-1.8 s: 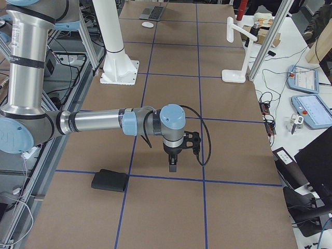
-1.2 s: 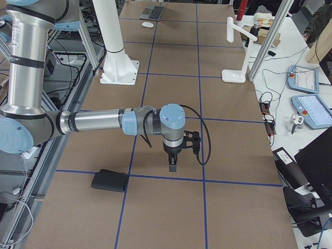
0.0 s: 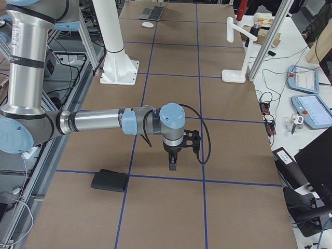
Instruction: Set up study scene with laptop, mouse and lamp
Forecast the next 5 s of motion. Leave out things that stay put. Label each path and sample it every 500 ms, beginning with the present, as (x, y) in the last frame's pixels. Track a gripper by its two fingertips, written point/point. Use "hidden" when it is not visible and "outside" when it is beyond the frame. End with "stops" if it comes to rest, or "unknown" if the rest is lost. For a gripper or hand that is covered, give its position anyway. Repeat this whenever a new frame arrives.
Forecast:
robot's right gripper: (173, 149)/(173, 167) (174, 148)/(174, 166) (176, 146)/(176, 164) (176, 146)/(176, 164) (176, 142)/(176, 160) (176, 140)/(176, 158) (176, 139)/(177, 157) stops

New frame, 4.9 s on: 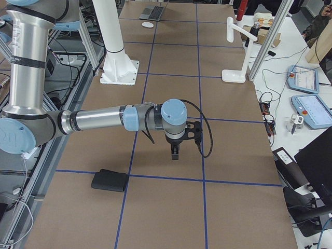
grey open laptop: (155, 11) (158, 11) (162, 10) (167, 10) (172, 10) (175, 12) (175, 18) (174, 25) (170, 32) (169, 39) (172, 44)
robot's left gripper: outside outside outside outside outside outside outside (188, 1)/(189, 1) (184, 13)/(185, 13) (184, 16)/(185, 16) (186, 23)/(187, 23)
robot's right gripper: (175, 137)/(175, 156) (175, 137)/(175, 155) (174, 137)/(174, 155) (173, 138)/(173, 156) (171, 139)/(171, 157) (169, 140)/(168, 159) (168, 141)/(167, 160) (166, 142)/(165, 160) (166, 142)/(164, 161) stops

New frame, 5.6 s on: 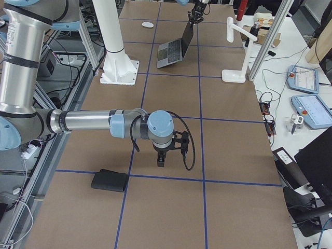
grey open laptop: (176, 49) (178, 51) (180, 52) (181, 54) stops
robot's left gripper: (190, 27)/(191, 27) (193, 29)/(194, 30) (195, 31)/(195, 32) (192, 33)/(196, 34) (190, 32)/(197, 35) (188, 27)/(199, 30) (189, 22)/(201, 25) (187, 18)/(198, 20) (182, 20)/(192, 24) (180, 20)/(187, 25) (181, 19)/(186, 25)
robot's right gripper: (164, 143)/(162, 162) (164, 143)/(162, 162) (164, 143)/(162, 162) (164, 144)/(162, 162) (163, 144)/(161, 163) (161, 146)/(160, 165) (160, 148)/(157, 167) (159, 148)/(156, 167) (154, 153)/(150, 172) (148, 158)/(144, 177) (134, 162)/(132, 181)

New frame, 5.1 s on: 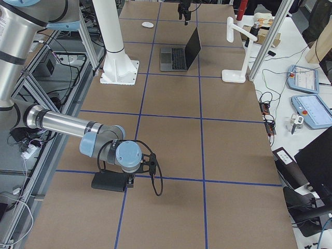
black mouse pad: (110, 181) (110, 181) (110, 181) (110, 181) (110, 181) (110, 181) (109, 181) (109, 181) (107, 179) (108, 177) (117, 171)
small white tool: (297, 122) (297, 122) (298, 122) (301, 117) (304, 112) hidden hidden hidden hidden hidden hidden
robot's right gripper: (132, 162)/(131, 181) (131, 165)/(134, 183) (129, 166)/(133, 182) (126, 168)/(132, 183) (122, 170)/(128, 185) (120, 172)/(125, 187) (118, 172)/(123, 187) (116, 171)/(121, 187) (116, 175)/(118, 182) (118, 176)/(118, 178) (125, 166)/(125, 166)

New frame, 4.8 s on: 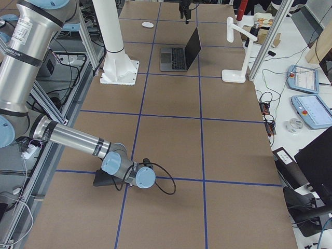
black mouse pad: (111, 176) (125, 163) (139, 150) (151, 132) (161, 113) (169, 99) (172, 93) (174, 88) (174, 84) stops
robot's left gripper: (182, 18)/(187, 23) (183, 19)/(187, 24) (183, 19)/(187, 24) (184, 18)/(188, 23) (184, 16)/(189, 22) (187, 10)/(190, 17) (190, 5)/(191, 13) (190, 4)/(191, 12) (191, 5)/(192, 12) stops
robot's right gripper: (122, 172)/(122, 172) (130, 152)/(130, 153) (143, 137)/(143, 137) (157, 122)/(157, 122) (167, 104)/(167, 104) (172, 86)/(172, 86) (175, 81)/(175, 81) (178, 79)/(178, 79) (178, 75)/(178, 75) stops

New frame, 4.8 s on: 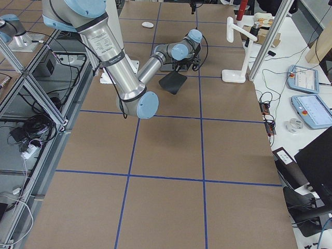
robot's right gripper: (175, 74)/(175, 74) (179, 74)/(179, 74) (183, 72)/(183, 72) (185, 74)/(185, 74) (186, 74)/(186, 74) (186, 74)/(186, 74) (187, 74)/(187, 75) (191, 70)/(188, 77) (195, 69)/(191, 78) (199, 69)/(195, 78) (202, 77)/(199, 88)

